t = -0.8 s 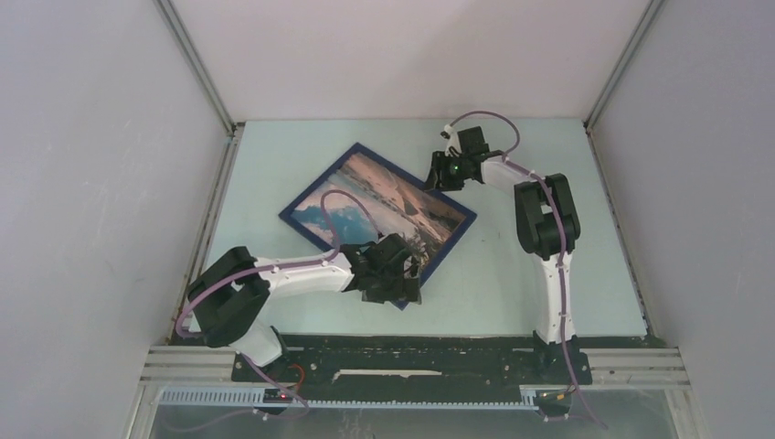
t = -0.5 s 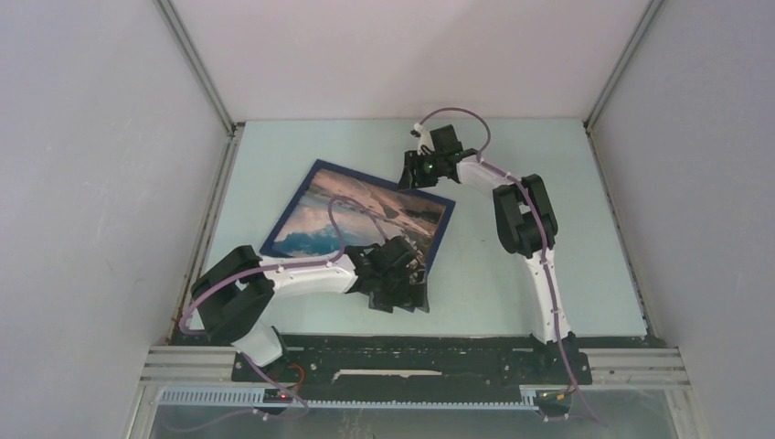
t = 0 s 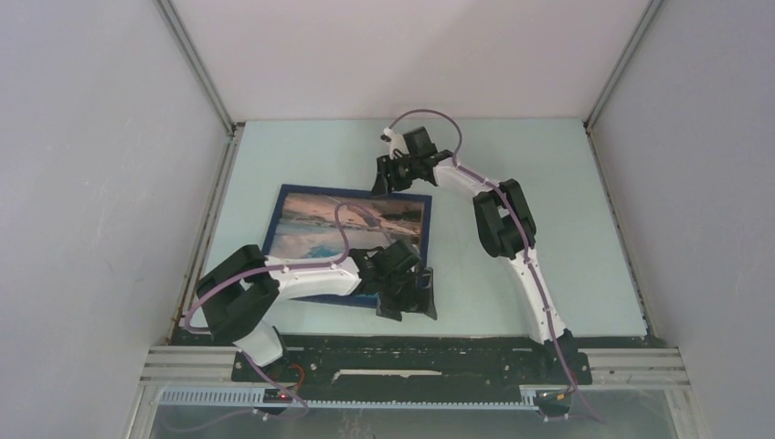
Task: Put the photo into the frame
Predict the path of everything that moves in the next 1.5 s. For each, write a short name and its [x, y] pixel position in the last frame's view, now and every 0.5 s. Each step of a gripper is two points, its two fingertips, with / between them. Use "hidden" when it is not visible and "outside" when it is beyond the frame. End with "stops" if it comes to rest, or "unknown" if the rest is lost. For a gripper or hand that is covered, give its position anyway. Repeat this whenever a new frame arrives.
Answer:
robot's left gripper: [403, 316]/[434, 314] [405, 295]/[437, 295] [392, 261]/[425, 263] [302, 175]/[343, 173]
robot's right gripper: [372, 197]/[382, 194] [372, 191]/[387, 189] [394, 197]/[416, 199] [465, 184]/[493, 178]

